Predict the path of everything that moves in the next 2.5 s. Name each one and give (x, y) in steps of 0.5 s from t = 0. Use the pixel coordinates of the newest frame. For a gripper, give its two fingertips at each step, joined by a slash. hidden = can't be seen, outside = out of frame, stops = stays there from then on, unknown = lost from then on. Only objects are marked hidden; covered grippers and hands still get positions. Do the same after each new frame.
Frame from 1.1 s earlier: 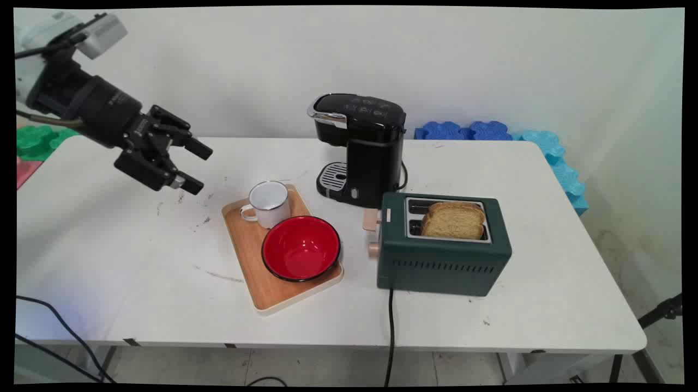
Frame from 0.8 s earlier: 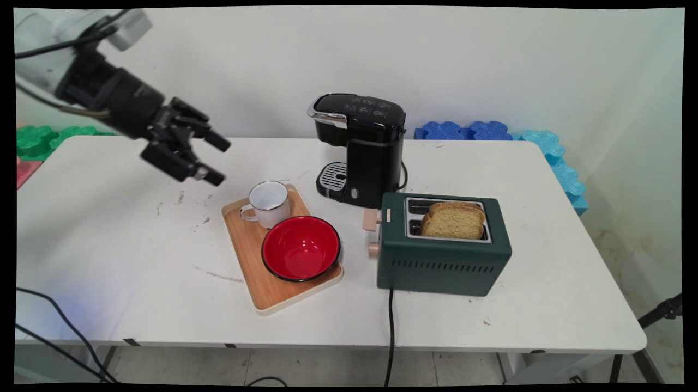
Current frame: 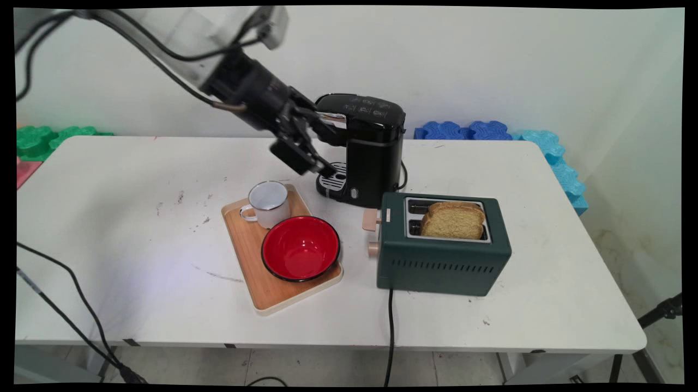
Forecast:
black robot gripper: (339, 140)/(332, 172) (360, 170)/(356, 190) (369, 193)/(363, 199) (369, 203)/(363, 207) (369, 211)/(364, 215) (373, 215)/(367, 220)

